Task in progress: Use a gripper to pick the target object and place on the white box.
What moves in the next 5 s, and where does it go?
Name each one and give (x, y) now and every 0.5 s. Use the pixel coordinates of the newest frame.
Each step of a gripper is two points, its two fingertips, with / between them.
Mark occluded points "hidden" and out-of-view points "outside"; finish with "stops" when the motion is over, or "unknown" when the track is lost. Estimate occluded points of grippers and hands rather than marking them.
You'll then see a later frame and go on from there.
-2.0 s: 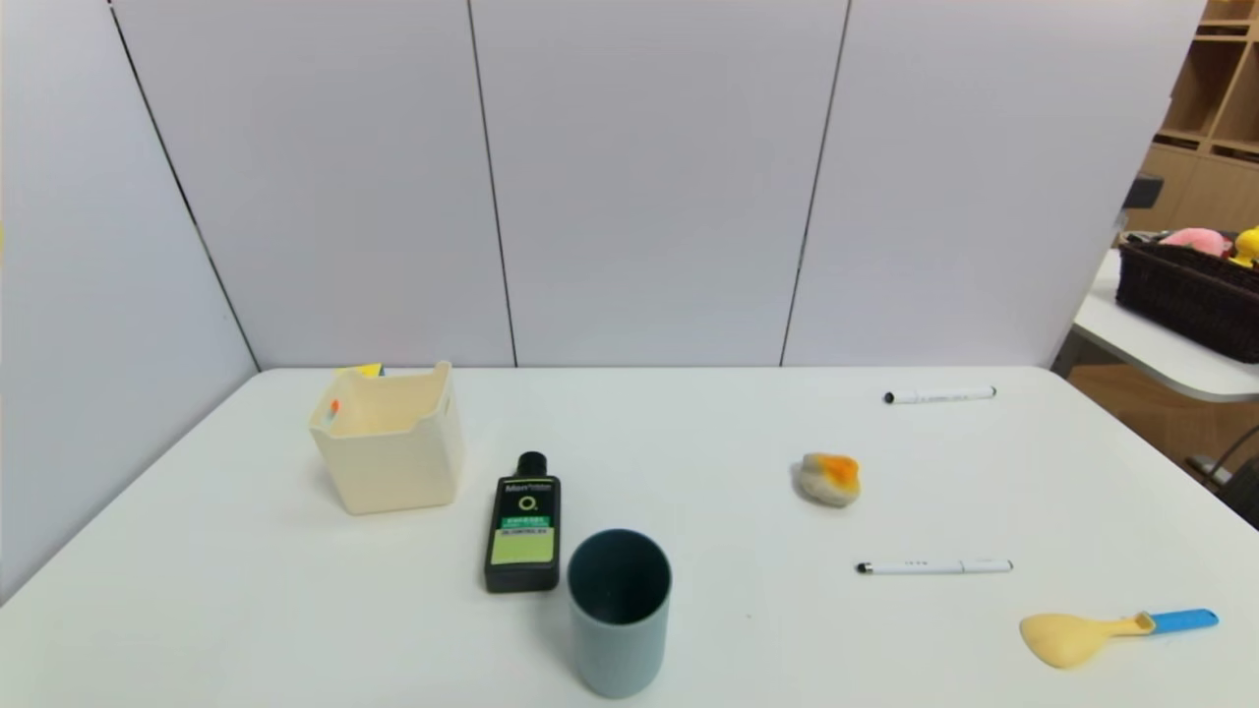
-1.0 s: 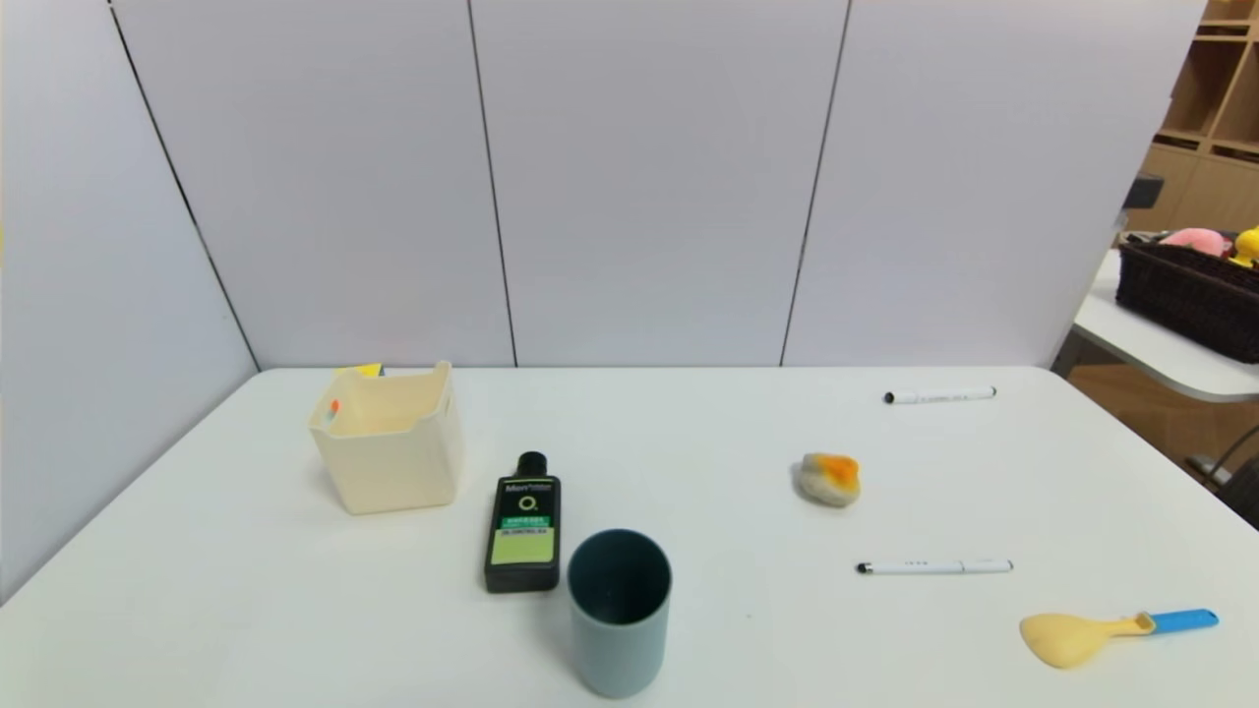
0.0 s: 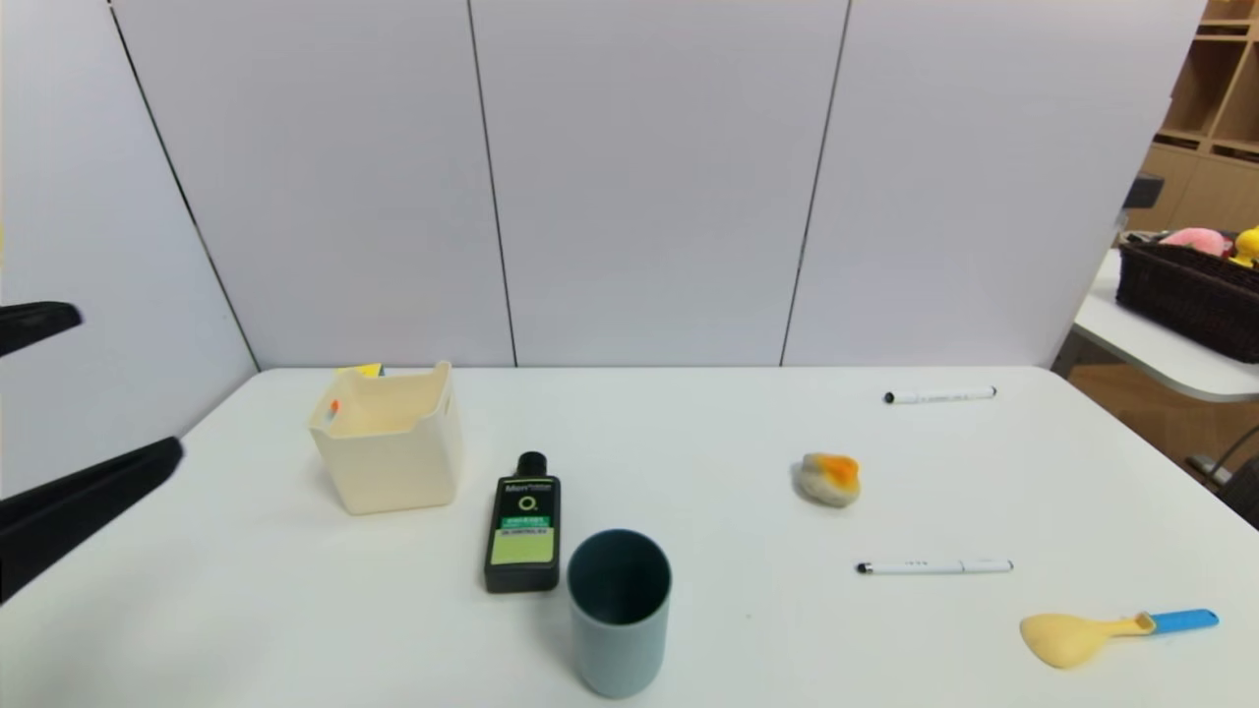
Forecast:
blue-gray cup: (618, 612) (618, 612) (618, 612) (618, 612) (618, 612) (618, 612) (618, 612) (618, 612) (616, 608) (614, 591) (595, 409)
robot's left gripper: (41, 292)/(129, 422) (313, 383)/(393, 479) (454, 497)/(515, 611) (491, 571)/(546, 700) (530, 575)/(586, 701) (564, 557)/(624, 678) (600, 541)/(666, 656) (609, 541)/(675, 650) (616, 545)/(672, 633) (623, 541)/(669, 612) (617, 387)/(679, 435)

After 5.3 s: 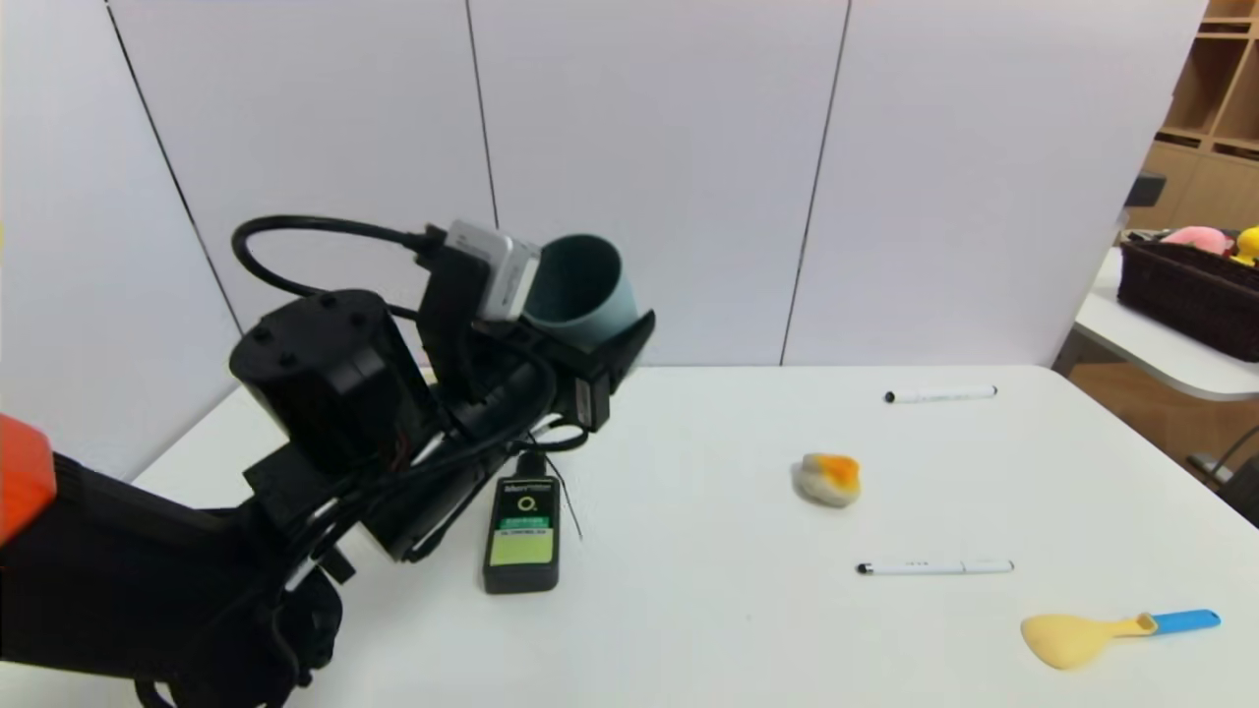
blue-gray cup: (584, 305) (487, 275) (393, 262) (366, 301) (362, 343) hidden hidden hidden (368, 448) stops
robot's left gripper: (570, 275)/(639, 304) (450, 200)/(517, 218) (375, 238)/(438, 251) (344, 275)/(408, 283) (347, 330)/(407, 334) (355, 349)/(414, 353) (358, 360)/(416, 363) (347, 373)/(422, 377) (326, 333)/(413, 337) (244, 164)/(358, 176) (127, 107)/(269, 131)

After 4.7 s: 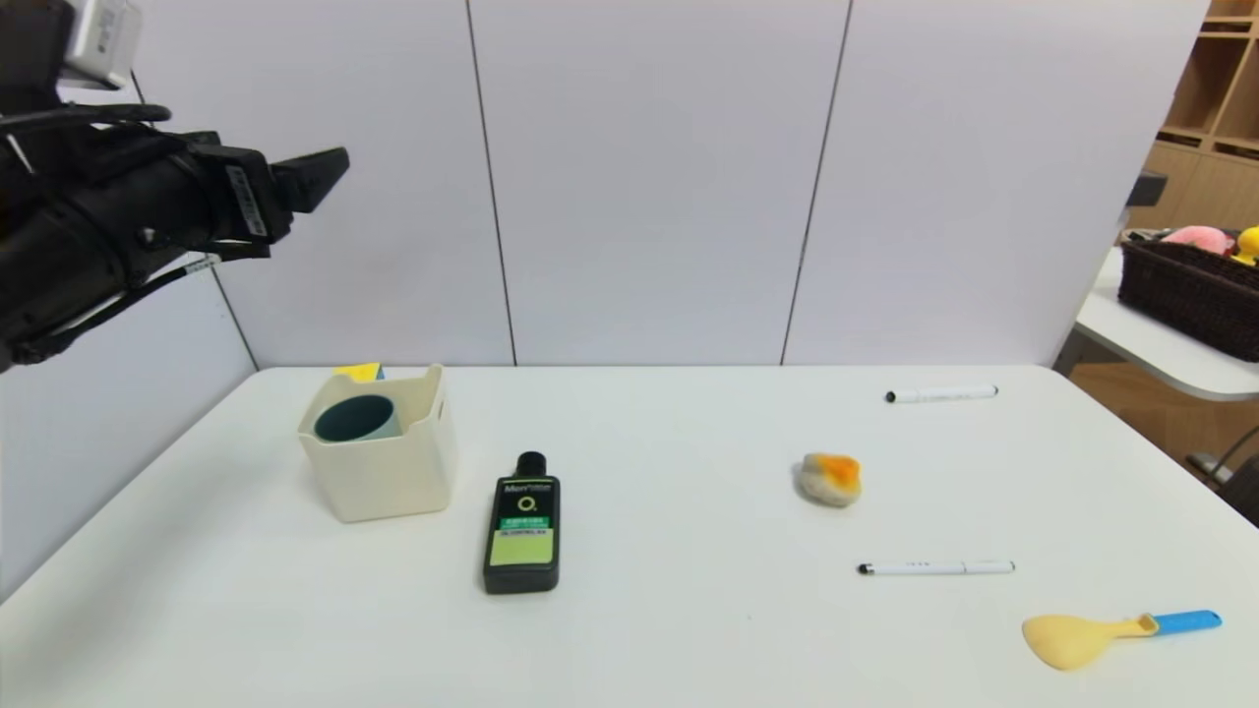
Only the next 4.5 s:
robot's left gripper: (200, 124)/(325, 139) (82, 134)/(229, 166) outside/(20, 293) outside outside outside outside outside stops

